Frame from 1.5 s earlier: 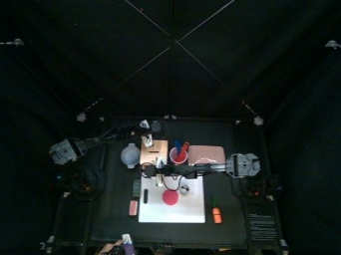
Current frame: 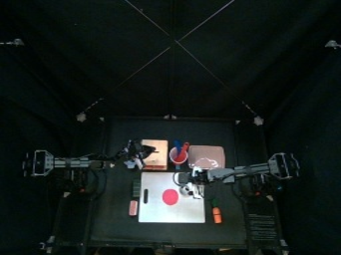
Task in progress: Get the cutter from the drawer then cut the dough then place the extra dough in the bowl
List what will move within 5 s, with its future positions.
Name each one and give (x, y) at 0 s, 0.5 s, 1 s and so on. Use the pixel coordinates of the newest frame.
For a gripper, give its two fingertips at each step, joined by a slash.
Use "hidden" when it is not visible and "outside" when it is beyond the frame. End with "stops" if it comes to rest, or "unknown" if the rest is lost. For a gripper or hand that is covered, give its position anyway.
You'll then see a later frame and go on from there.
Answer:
metal dough cutter: (184, 190) (184, 190) (184, 190) (184, 190) (180, 191) (175, 192) (172, 196) stops
left gripper: (156, 147)/(156, 149) (154, 149)/(154, 151) (152, 150)/(152, 152) (150, 151)/(151, 152) (150, 151)/(150, 153) stops
right gripper: (183, 183)/(183, 194) (183, 184)/(184, 194) (183, 185)/(185, 195) (183, 187)/(184, 193) (179, 189)/(180, 193) (173, 190)/(174, 195) (171, 194)/(172, 198) (170, 194)/(171, 198) (170, 193)/(171, 199) (169, 191)/(171, 200) (171, 189)/(173, 199)

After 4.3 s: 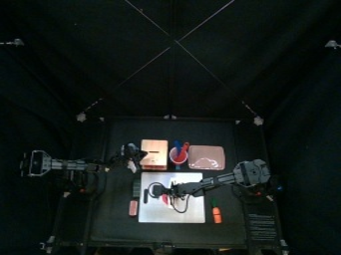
left gripper: (148, 152)/(148, 154) (148, 152)/(148, 154) (149, 154)/(149, 155) (152, 160)/(152, 161) (158, 174)/(158, 175) (163, 187)/(163, 189) (165, 192)/(165, 196) (165, 192)/(165, 199) stops
right gripper: (169, 192)/(171, 200) (169, 190)/(171, 200) (174, 186)/(175, 197) (180, 183)/(182, 192) (181, 183)/(183, 191) (179, 186)/(180, 193) (177, 191)/(177, 198) (176, 194)/(176, 202) stops

